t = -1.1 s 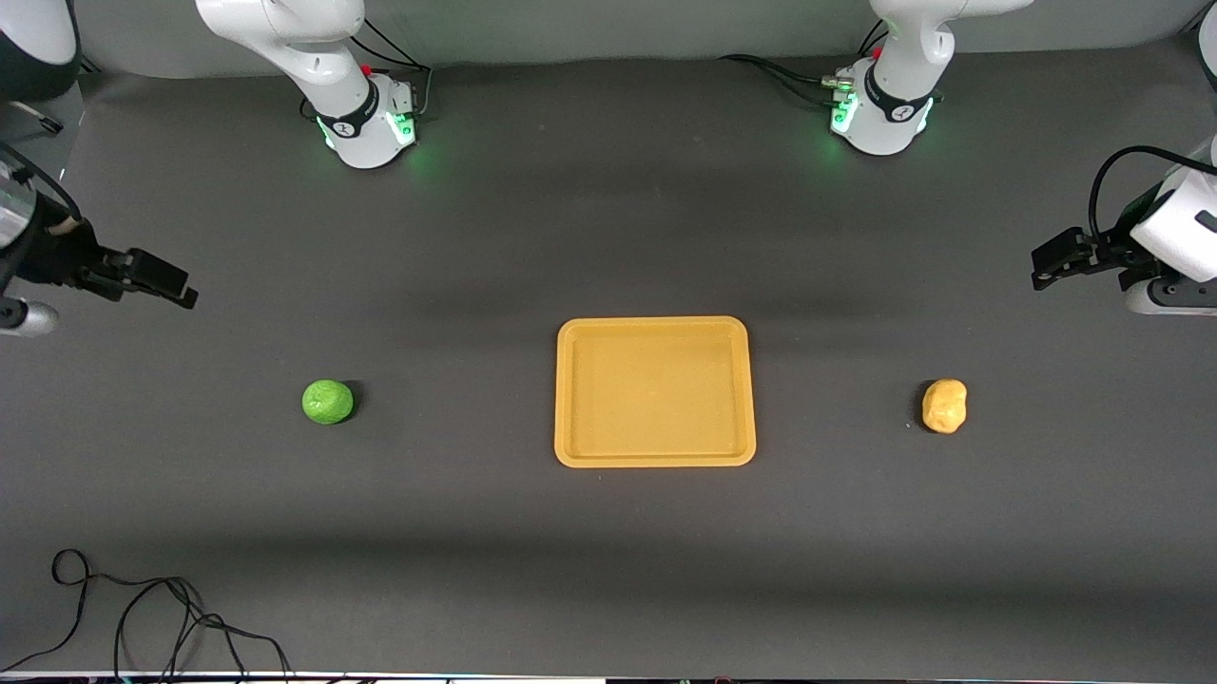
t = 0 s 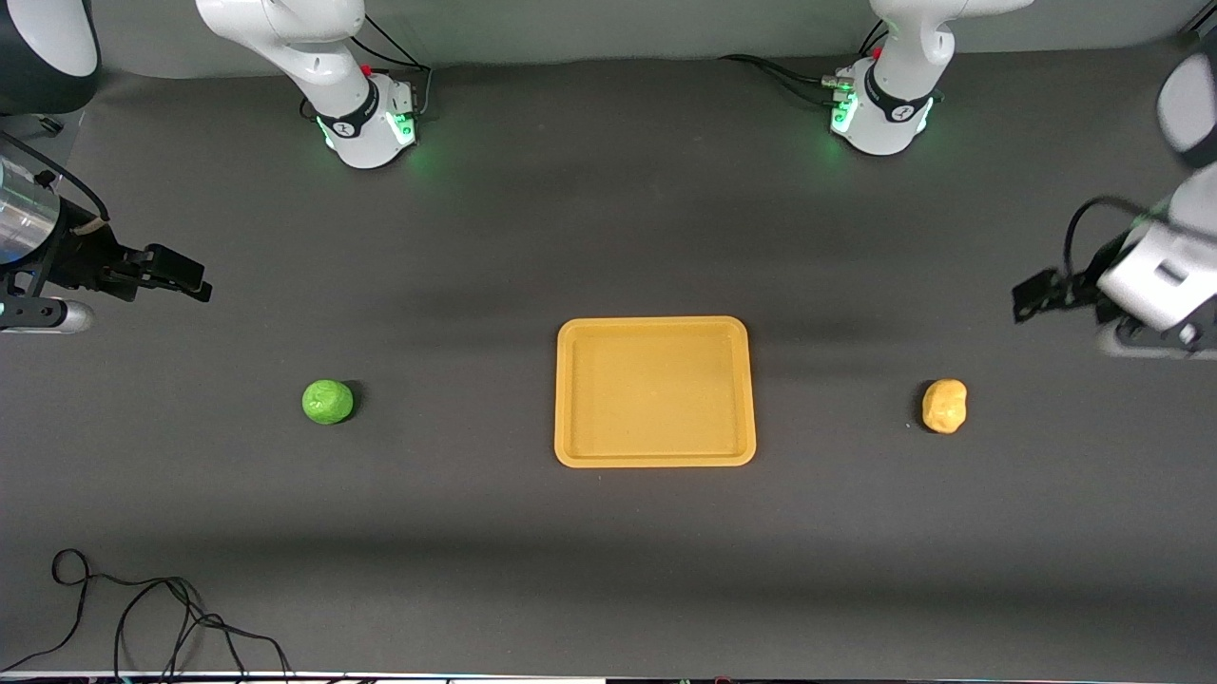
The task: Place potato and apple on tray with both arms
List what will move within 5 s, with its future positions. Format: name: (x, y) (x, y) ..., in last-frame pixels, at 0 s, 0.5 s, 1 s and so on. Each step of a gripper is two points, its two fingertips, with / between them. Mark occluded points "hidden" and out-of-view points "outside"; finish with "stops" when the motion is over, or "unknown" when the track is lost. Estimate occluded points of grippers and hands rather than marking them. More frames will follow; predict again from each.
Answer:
green apple: (327, 401) (327, 401) (327, 401) (327, 401) (329, 401) (334, 401) (317, 400) (328, 394) (431, 394) (545, 390) (622, 387)
yellow potato: (943, 405) (943, 405) (943, 405) (936, 402) (926, 397) hidden hidden hidden hidden hidden (721, 378)
robot's left gripper: (1018, 320)/(1093, 321) (947, 390)/(1007, 394) (917, 408)/(971, 415) (926, 412)/(961, 417) (868, 397)/(905, 396) (750, 374)/(786, 368) (705, 381)/(737, 374) (702, 383)/(734, 377) (703, 389)/(747, 381) (725, 393)/(777, 382) (865, 380)/(929, 372)
robot's right gripper: (138, 294)/(206, 295) (168, 340)/(233, 341) (228, 373)/(284, 375) (269, 393)/(320, 394) (290, 392)/(339, 393) (314, 400)/(360, 401) (302, 403)/(341, 405) (298, 394)/(342, 396) (434, 389)/(479, 391) (548, 394)/(588, 406) (616, 375)/(652, 389)

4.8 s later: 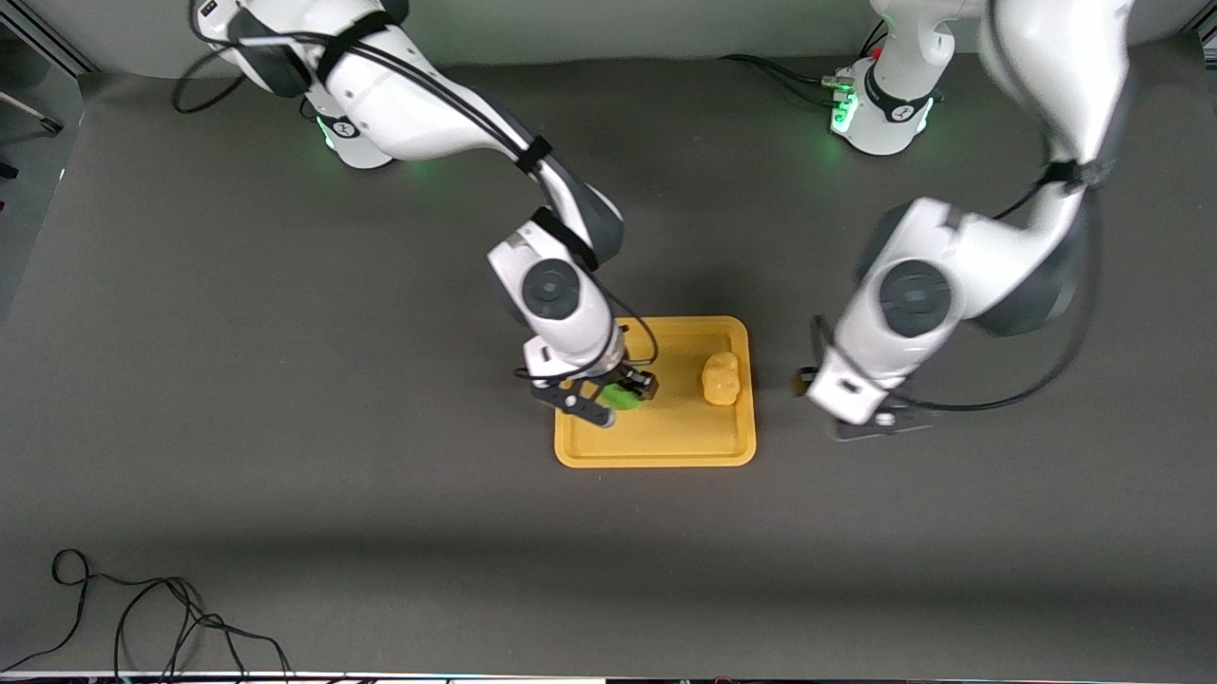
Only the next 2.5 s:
robot's left gripper: (814, 392)/(875, 380) (964, 332)/(1037, 334) (1031, 269)/(1113, 268) (1040, 268)/(1123, 266) (1059, 267)/(1142, 264) (1043, 268)/(1125, 268)
robot's right gripper: (605, 380)/(641, 395) (615, 375)/(650, 390) (610, 376)/(653, 393) (515, 385)/(570, 401) (278, 382)/(340, 393) (163, 335)/(231, 339)

